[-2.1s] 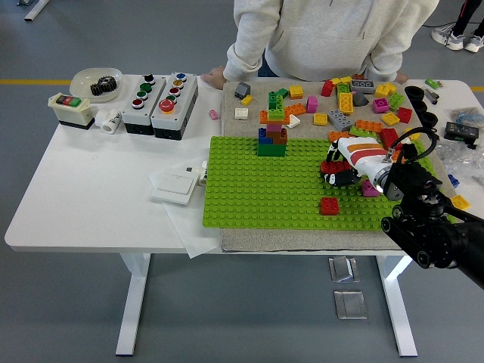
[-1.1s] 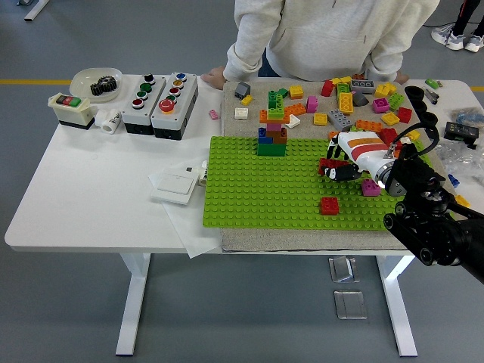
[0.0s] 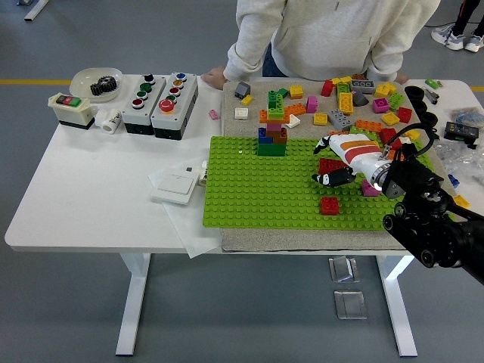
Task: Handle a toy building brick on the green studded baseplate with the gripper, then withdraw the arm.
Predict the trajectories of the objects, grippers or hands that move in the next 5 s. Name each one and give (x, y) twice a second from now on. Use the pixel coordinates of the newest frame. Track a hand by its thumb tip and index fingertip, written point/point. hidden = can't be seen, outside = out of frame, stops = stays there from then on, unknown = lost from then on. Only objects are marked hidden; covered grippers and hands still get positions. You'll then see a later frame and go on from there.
long red toy brick: (334, 167) (334, 167) (334, 167) (334, 167) (334, 168) (336, 169) (335, 170) (332, 166) (328, 158) (338, 151) (347, 164)
five-fingered robot hand: (312, 177)/(315, 154) (315, 178)/(318, 154) (318, 178)/(322, 155) (320, 176)/(325, 155) (322, 176)/(327, 159) (323, 177)/(328, 161) (322, 177)/(329, 161) (320, 172)/(328, 157) (318, 163)/(327, 150) (329, 155)/(338, 142) (338, 170)/(345, 154)

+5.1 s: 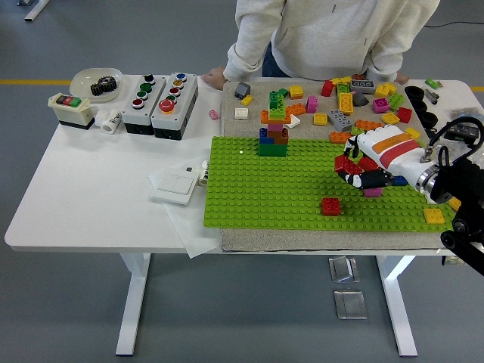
long red toy brick: (349, 167) (342, 188) (336, 197) (334, 199) stops
five-fingered robot hand: (340, 174)/(346, 157) (334, 195)/(338, 178) (328, 204)/(332, 188) (324, 207)/(327, 189) (320, 209)/(322, 192) stops

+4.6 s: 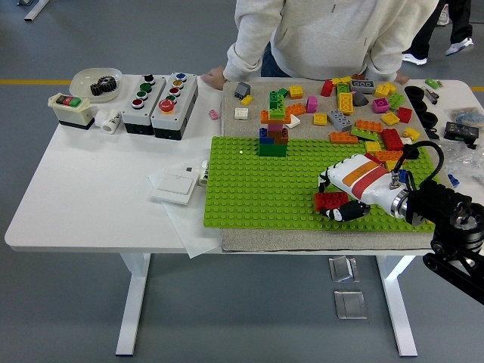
five-fingered robot hand: (320, 210)/(321, 192) (321, 212)/(319, 191) (320, 214)/(313, 184) (324, 209)/(321, 163) (330, 209)/(330, 178) (326, 218)/(329, 197) (323, 226)/(324, 207) (325, 229)/(327, 212) stops

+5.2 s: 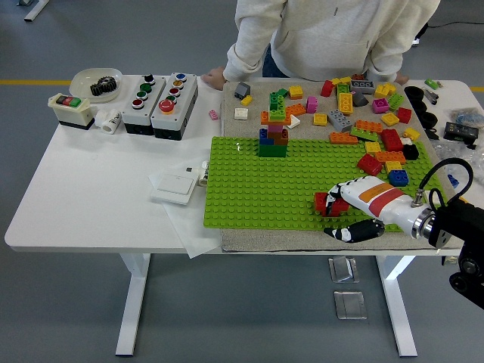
five-fingered robot hand: (324, 230)/(327, 213) (321, 231)/(324, 215) (325, 231)/(329, 214) (324, 231)/(328, 214) (319, 225)/(323, 209) (322, 219)/(324, 200) (322, 222)/(316, 178) (317, 215)/(313, 170) (317, 212)/(314, 167) (318, 212)/(316, 167) (320, 215)/(317, 170)
human hand on the right: (396, 81)/(406, 79) (396, 81)/(406, 79) (396, 82)/(407, 79) (396, 81)/(406, 79) (378, 76)/(403, 79) (356, 100)/(363, 112) (330, 136)/(336, 148) (330, 138)/(336, 152) (326, 137)/(334, 152) stops

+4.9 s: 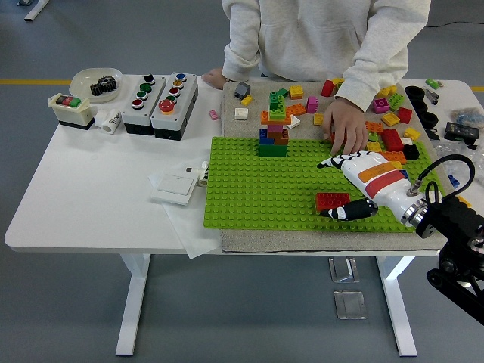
five-fingered robot hand: (321, 213)/(318, 166) (319, 223)/(316, 185) (320, 229)/(320, 198) (321, 233)/(322, 207) (323, 233)/(324, 209) (324, 234)/(325, 210) stops
human hand on the right: (326, 138)/(333, 154) (327, 124)/(335, 141) (330, 126)/(339, 147) stops

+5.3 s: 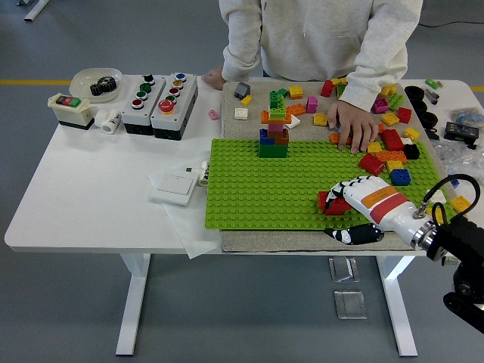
five-fingered robot hand: (324, 231)/(326, 209) (323, 222)/(325, 199) (371, 173)/(377, 152) (386, 188)/(388, 149) (383, 180)/(390, 141) (393, 143)/(405, 118) (447, 104)/(435, 104) (477, 90)/(450, 103) (480, 93)/(451, 106) stops
human hand on the left: (220, 87)/(202, 77) (226, 82)/(203, 77) (171, 37)/(166, 40) (26, 8)/(18, 12) outside outside outside outside outside outside outside
human hand on the right: (332, 127)/(340, 149) (326, 121)/(340, 149) (284, 25)/(310, 22) (50, 7)/(57, 15) outside outside outside outside outside outside outside

